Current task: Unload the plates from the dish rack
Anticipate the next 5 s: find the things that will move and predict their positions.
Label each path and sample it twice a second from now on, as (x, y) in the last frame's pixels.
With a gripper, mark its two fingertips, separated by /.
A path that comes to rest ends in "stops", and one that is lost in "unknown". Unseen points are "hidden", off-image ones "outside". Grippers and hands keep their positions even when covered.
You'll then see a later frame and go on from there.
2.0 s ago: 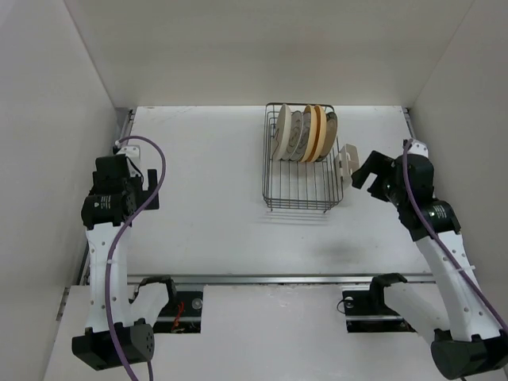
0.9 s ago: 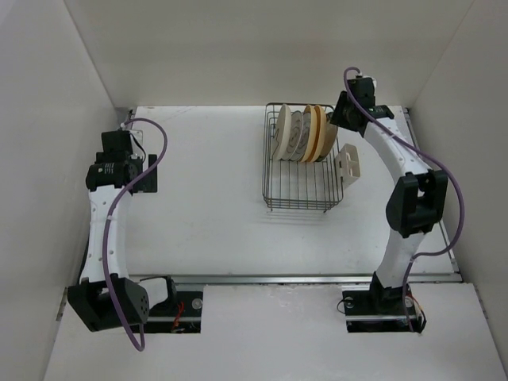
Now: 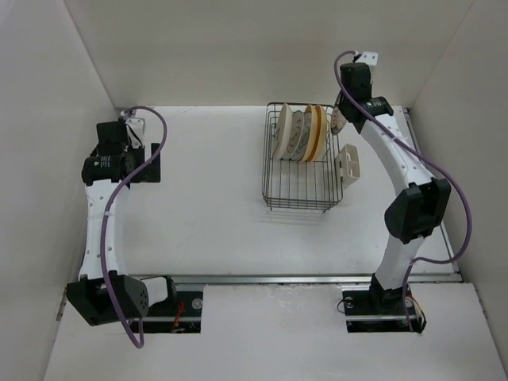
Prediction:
white plate with green lettered rim: (340, 112) (290, 105) (231, 171) (220, 187) (223, 190) (212, 192) (207, 193) (200, 187) (189, 185) (180, 185) (176, 190)
yellow plate: (317, 133) (317, 133) (317, 133) (317, 133) (317, 133) (317, 133) (317, 133) (317, 133) (318, 133) (320, 132) (327, 114)
robot's left gripper: (120, 174)/(155, 175) (157, 155)/(187, 158) (180, 155)/(202, 155) (196, 174)/(201, 174) (201, 185)/(202, 185) (188, 190)/(190, 189) (188, 194)/(189, 193) (179, 189)/(180, 188) (168, 190)/(170, 188) (160, 192)/(161, 190) (150, 203)/(160, 194)
robot's right gripper: (354, 101)/(355, 101) (328, 83)/(328, 83) (238, 162)/(238, 162) (227, 173)/(228, 173) (227, 175)/(228, 174) (235, 141)/(253, 140) (316, 103)/(332, 108) (318, 119)/(330, 123) (320, 128)/(329, 131) (328, 130)/(332, 131) (346, 111)/(350, 112)

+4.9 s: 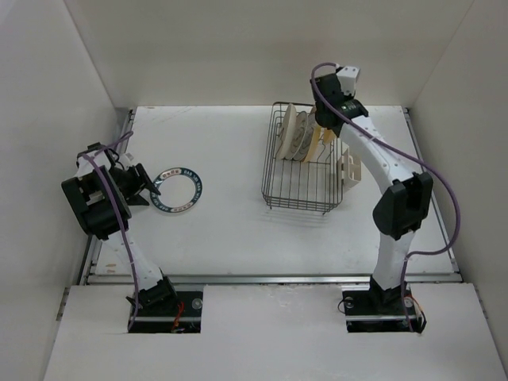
yellow plate: (328, 117) (319, 83) (230, 164) (223, 194) (223, 203) (226, 219) (227, 223) stops
robot's left gripper: (150, 203)/(160, 194) (134, 194)/(148, 184) (124, 191)/(140, 182) (123, 193)/(139, 183) (122, 193)/(139, 184) stops
robot's right gripper: (344, 114)/(347, 114) (340, 85)/(344, 86) (227, 156)/(229, 154) (233, 185)/(235, 183) (232, 196)/(235, 194) (236, 211)/(242, 207) (239, 214)/(249, 206) (248, 219)/(258, 210) (231, 148)/(247, 140) (314, 103)/(328, 108) (324, 118)/(334, 122)

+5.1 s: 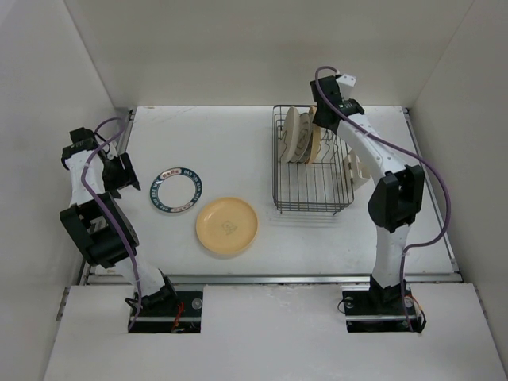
yellow plate: (314, 135) (317, 135) (318, 135) (318, 136) (323, 137) (336, 114) (357, 92) (315, 130) (261, 181) (228, 221) (229, 223)
white plate with thin dark rim: (308, 138) (310, 138) (310, 138) (310, 138) (314, 140) (316, 141) (321, 142) stops
white plate with thin dark rim: (302, 137) (302, 137) (302, 137) (302, 137) (305, 139) (310, 140) stops
robot's right gripper: (324, 120)/(334, 123) (328, 114)/(341, 118) (322, 124)/(330, 126) (325, 125)/(329, 126) (334, 122)/(336, 122) (349, 104)/(350, 104) (369, 89)/(369, 89) (355, 73)/(355, 73) (243, 159)/(243, 159) (234, 196)/(244, 187) (253, 133)/(271, 129)

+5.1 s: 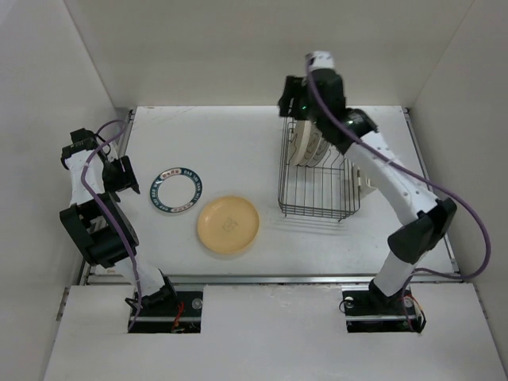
white plate with thin dark rim: (321, 142) (324, 136) (329, 129) (333, 121) (292, 89) (236, 136) (197, 185) (192, 184) (173, 187) stops
robot's left gripper: (121, 199)/(139, 192) (121, 200)/(139, 192) (122, 201)/(139, 193) (126, 193)/(148, 184) (160, 174)/(180, 171) (167, 172)/(184, 170) (177, 184)/(183, 183) (175, 184)/(176, 184) (154, 188)/(156, 187) (146, 198)/(164, 190) (141, 195)/(161, 187)
robot's right gripper: (280, 102)/(298, 103) (334, 123)/(348, 130) (336, 135)/(336, 135) (347, 112)/(347, 112) (336, 78)/(337, 78) (229, 149)/(229, 149) (211, 171)/(211, 171) (208, 168)/(215, 167) (235, 129)/(250, 128) (255, 121)/(275, 120) (318, 107)/(331, 111)

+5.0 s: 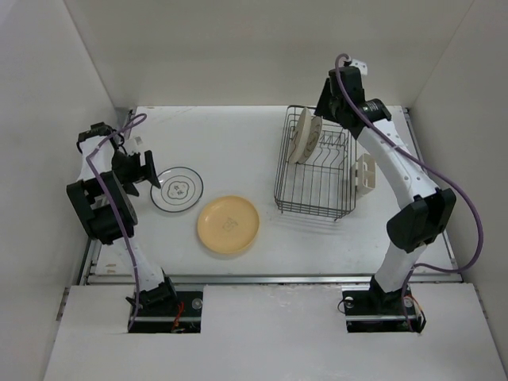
white plate with thin dark rim: (310, 140) (311, 140) (318, 133) hidden hidden (192, 183) (181, 178) (174, 180) (175, 189) stops
robot's left gripper: (140, 194)/(160, 186) (134, 189)/(156, 182) (134, 190)/(156, 183) (137, 189)/(159, 182) (162, 181)/(176, 175) (169, 183)/(185, 181) (180, 182)/(182, 181) (156, 184)/(158, 183) (152, 195)/(172, 190) (130, 180)/(156, 178) (125, 187)/(152, 186)
robot's right gripper: (320, 108)/(333, 112) (319, 132)/(327, 134) (324, 134)/(324, 134) (359, 97)/(359, 98) (247, 118)/(248, 118) (207, 173)/(208, 173) (205, 168)/(215, 163) (219, 149)/(241, 144) (241, 126)/(267, 124) (304, 113)/(329, 119) (322, 126)/(322, 127)

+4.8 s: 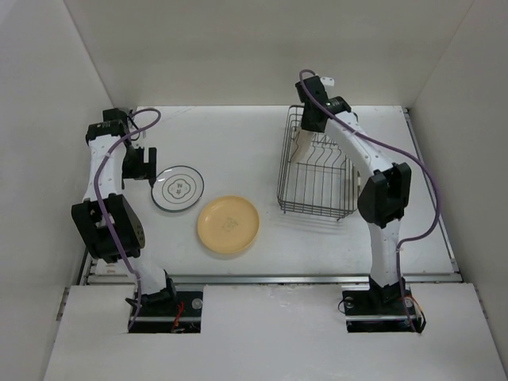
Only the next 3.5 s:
cream plate: (302, 136) (308, 129) (314, 127) (303, 119) (219, 207) (226, 220) stops
wire dish rack with cutlery holder: (320, 162) (326, 160) (333, 165) stops
robot's left gripper: (125, 187)/(153, 185) (123, 185)/(151, 184) (123, 185)/(151, 185) (122, 184)/(151, 184) (113, 194)/(143, 190) (113, 201)/(144, 198) (114, 204)/(145, 200) (95, 207)/(130, 199)
robot's right gripper: (312, 127)/(315, 127) (323, 118)/(325, 118) (330, 115)/(332, 115) (319, 109)/(322, 109) (231, 187)/(232, 186) (234, 206)/(248, 195) (252, 188)/(277, 177) (397, 132)/(424, 151)

